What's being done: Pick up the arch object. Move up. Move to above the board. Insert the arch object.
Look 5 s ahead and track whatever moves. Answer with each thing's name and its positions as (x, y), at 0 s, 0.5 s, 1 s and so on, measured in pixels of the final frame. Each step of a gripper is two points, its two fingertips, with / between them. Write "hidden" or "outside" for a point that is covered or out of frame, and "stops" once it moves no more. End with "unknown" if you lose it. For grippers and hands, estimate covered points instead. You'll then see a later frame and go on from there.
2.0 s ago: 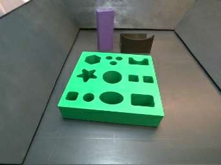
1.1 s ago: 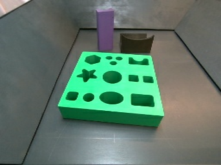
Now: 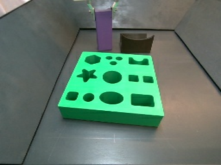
purple arch block: (104, 30) (103, 30) (103, 28) (105, 19) (104, 7) (103, 4) (101, 0) (102, 0) (105, 0) (113, 7) (122, 13)
gripper: (109, 19)/(100, 20) (108, 19)/(99, 20) (109, 19)/(99, 19) (109, 6)/(99, 7) outside outside outside outside outside outside outside

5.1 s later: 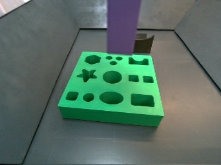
purple arch block: (124, 15) (134, 31) (140, 34) (143, 35) (143, 36) (145, 37) (144, 33) (142, 29) (143, 29) (145, 31) (144, 33)
gripper: outside (146, 23)/(131, 22) (153, 21)/(138, 20) (153, 22)/(138, 22) (152, 23)/(138, 23) (155, 24)/(140, 24) (155, 22)/(141, 22) (151, 16)/(137, 16) (151, 15)/(136, 16) (153, 18)/(139, 18) (153, 19)/(138, 19)

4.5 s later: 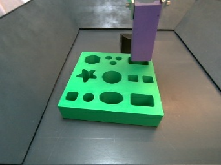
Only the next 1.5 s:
purple arch block: (145, 31) (144, 33) (142, 36) (142, 40)
gripper: (153, 18)/(139, 18) (153, 19)/(138, 19) (151, 23)/(137, 23) (150, 28)/(136, 28)

